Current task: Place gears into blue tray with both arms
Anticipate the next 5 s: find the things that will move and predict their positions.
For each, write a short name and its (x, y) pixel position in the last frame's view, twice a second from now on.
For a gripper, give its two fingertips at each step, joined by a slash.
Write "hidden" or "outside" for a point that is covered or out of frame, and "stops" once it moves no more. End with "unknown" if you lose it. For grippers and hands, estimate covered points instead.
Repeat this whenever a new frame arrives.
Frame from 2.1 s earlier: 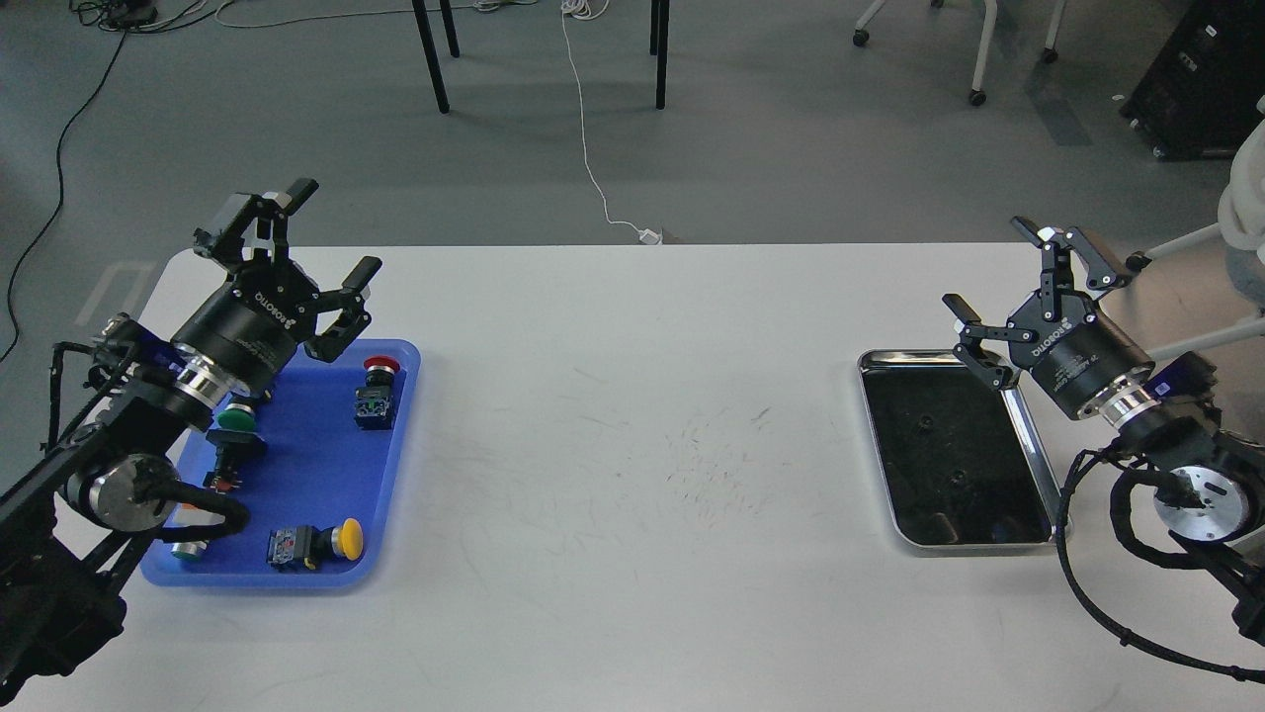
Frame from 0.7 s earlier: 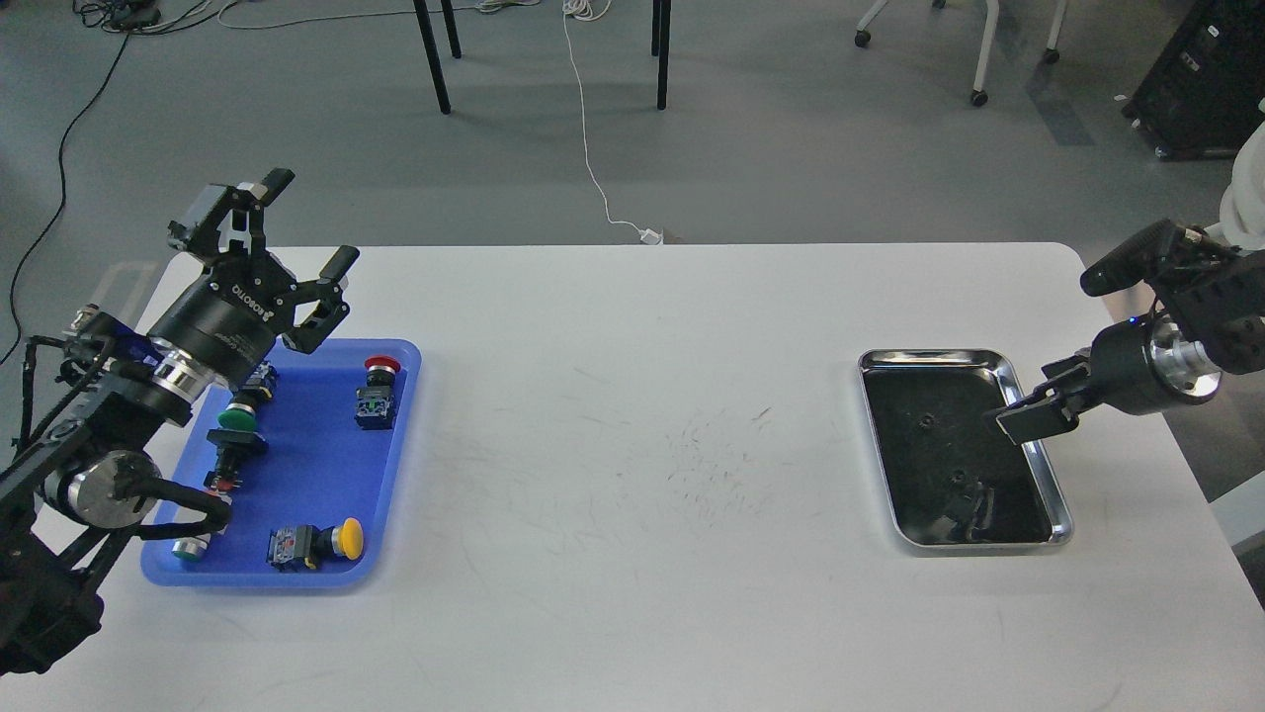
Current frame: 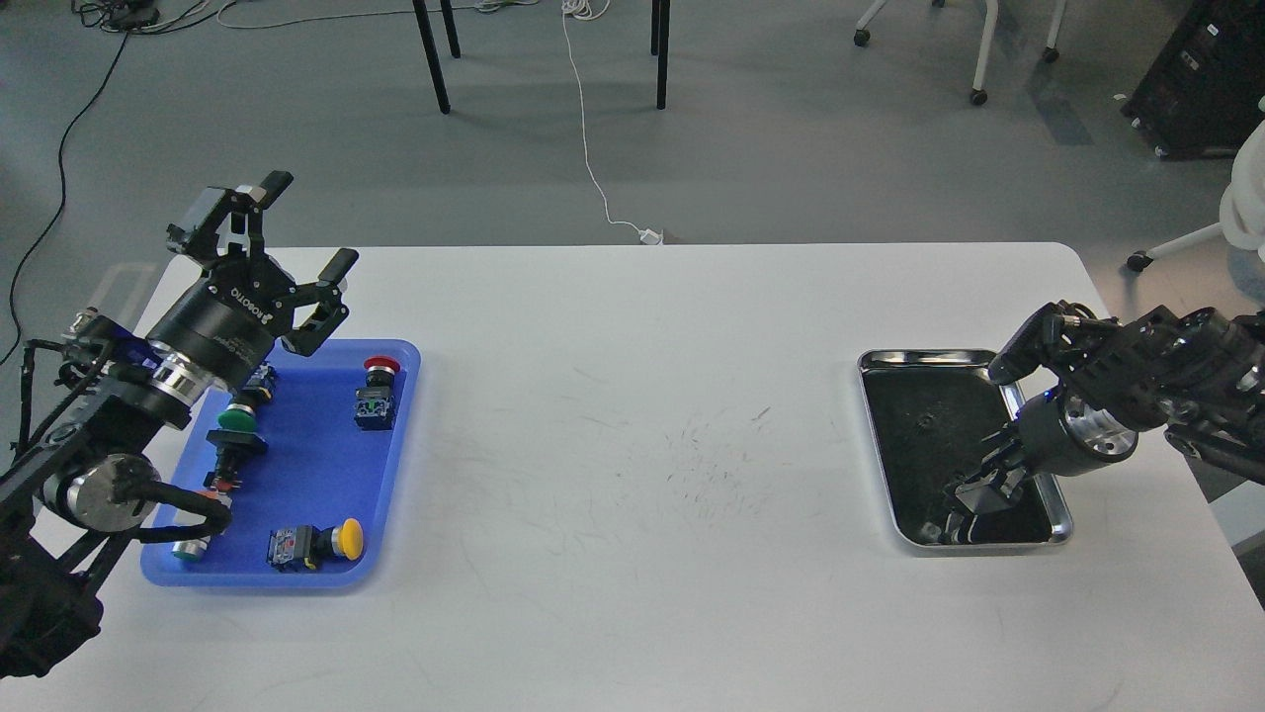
small black gear: (959, 477) (955, 479) (949, 480) (914, 451) (728, 408) (684, 461) (670, 476) hidden (666, 481) stops
robot's left gripper: (283, 180)/(347, 250) (285, 180)/(349, 250) (282, 179)/(347, 249) (282, 179)/(347, 249) (274, 175)/(340, 245) (254, 169)/(322, 240) (250, 168)/(318, 240) (252, 171)/(316, 243) (486, 266)/(476, 300) (683, 500)/(646, 439) (683, 492)/(654, 444)
robot's right gripper: (955, 492)/(987, 452) (940, 490)/(963, 458) (948, 486)/(956, 475) (930, 440)/(936, 432) (696, 406)/(701, 396) (682, 454)/(687, 445) (654, 487)/(667, 467) (621, 464)/(662, 408) (753, 251)/(765, 311) (1006, 252)/(958, 321) (1028, 251)/(980, 321)

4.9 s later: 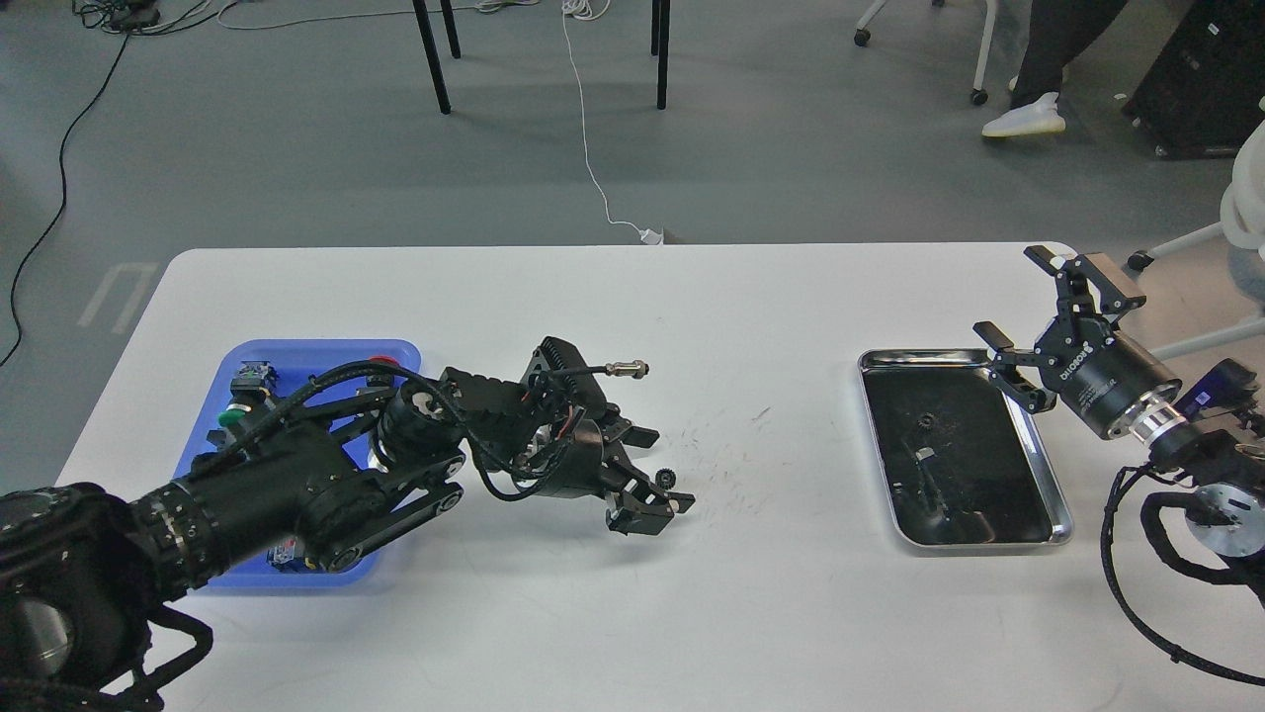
small black gear: (666, 481) (666, 481) (666, 481) (469, 474) (311, 482) stops
robot's left gripper: (687, 495)/(657, 447) (690, 495)/(672, 466) (675, 485)/(672, 479) (483, 384)/(479, 376) (328, 479)/(320, 470) (325, 495)/(280, 439) (407, 216)/(377, 241) (382, 150)/(389, 211) (360, 126)/(378, 194) (358, 131)/(376, 198) (356, 139)/(373, 206)
robot's right gripper: (1029, 250)/(981, 320) (1026, 252)/(978, 321) (1024, 254)/(977, 324) (1012, 254)/(965, 323) (1004, 252)/(957, 321) (1009, 251)/(962, 321) (928, 233)/(946, 286) (915, 398)/(969, 360) (917, 439)/(952, 404) (914, 440)/(940, 415) (920, 433)/(930, 423)

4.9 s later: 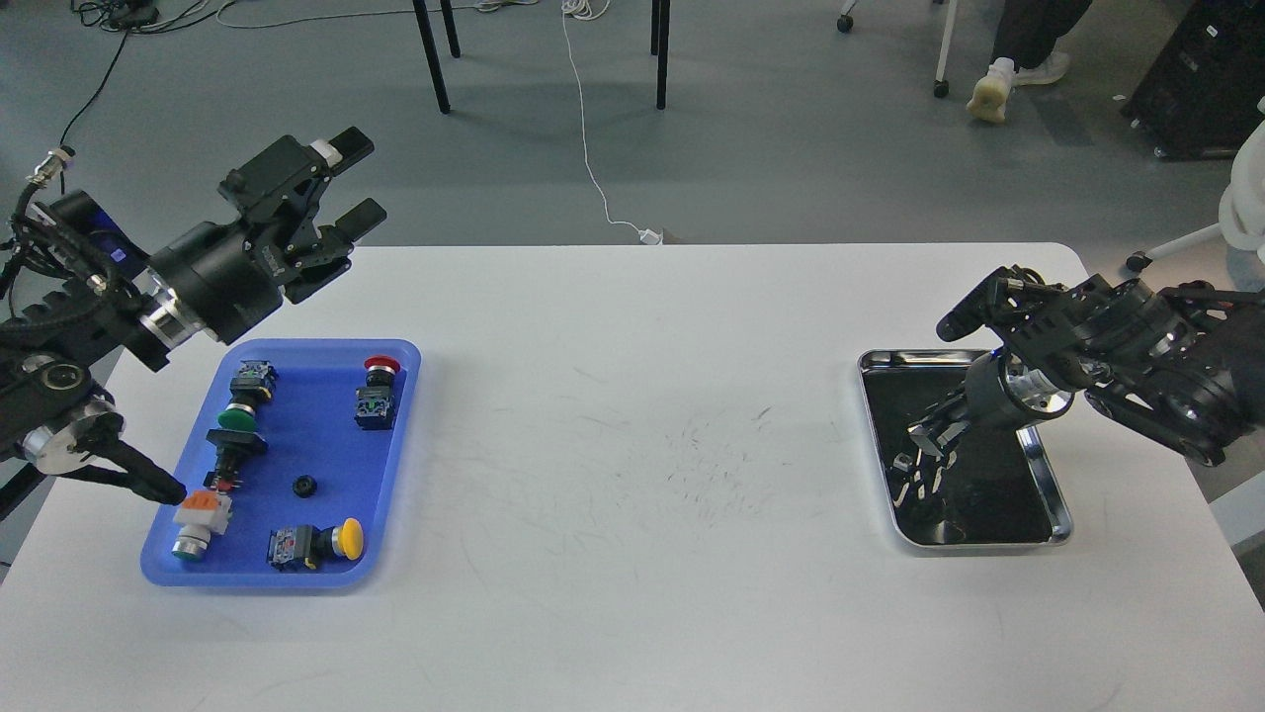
small black gear: (923, 431) (818, 420) (712, 409) (634, 498) (629, 503) (629, 504) (629, 504) (629, 504) (629, 504) (626, 469) (455, 422)
robot's left gripper: (357, 139)/(375, 206) (352, 135)/(371, 202) (316, 105)/(348, 179) (301, 107)/(336, 182) (297, 111)/(332, 185) (300, 115)/(332, 188) (536, 327)/(501, 330) (626, 520)/(602, 458) (642, 521)/(629, 487) (642, 509)/(639, 501) (450, 383)/(446, 374)
robot's right gripper: (920, 434)/(931, 423) (923, 414)/(935, 404) (710, 407)/(720, 393) (622, 513)/(631, 496) (622, 523)/(643, 483) (660, 417)/(705, 378) (832, 199)/(812, 270) (1000, 213)/(930, 277) (1012, 214)/(942, 279) (1009, 214)/(940, 279) (995, 215)/(927, 280)

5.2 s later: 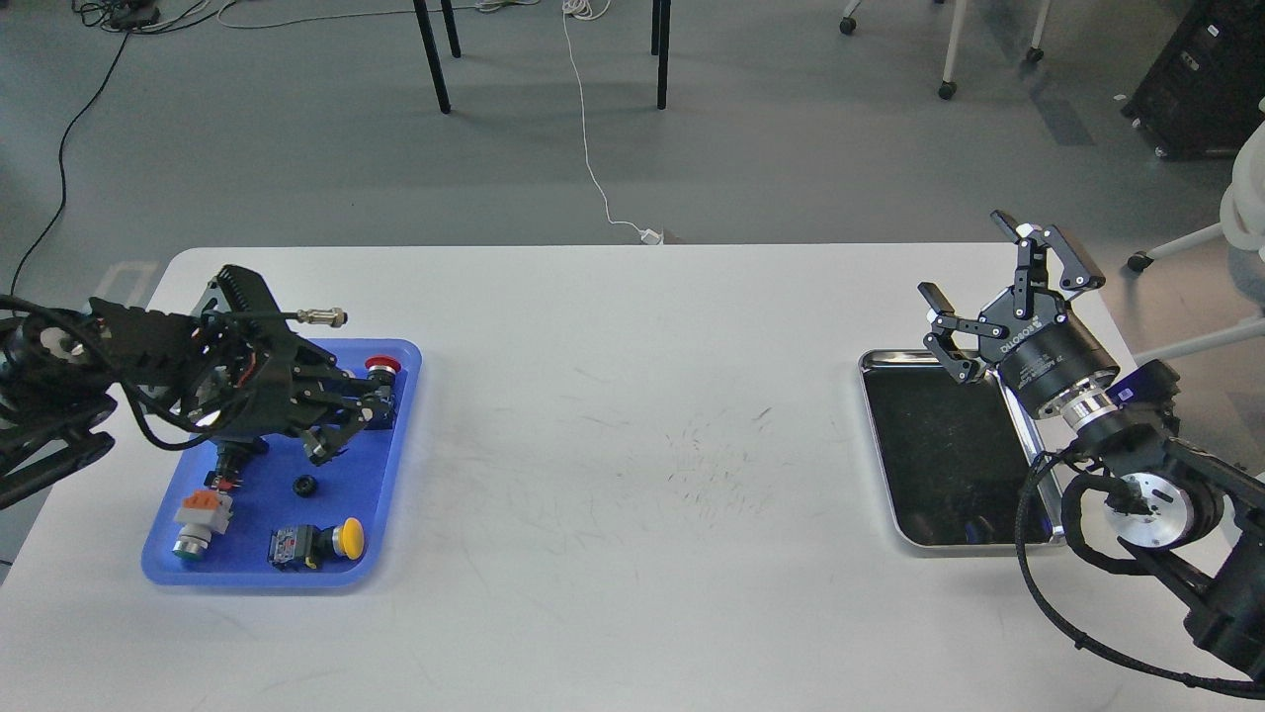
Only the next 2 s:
small black gear: (364, 403) (307, 438) (294, 441) stops
robot's left gripper: (363, 417)/(358, 408) (327, 436)/(320, 428) (317, 453)/(291, 422) (344, 340)/(289, 310) (345, 153)/(372, 218)

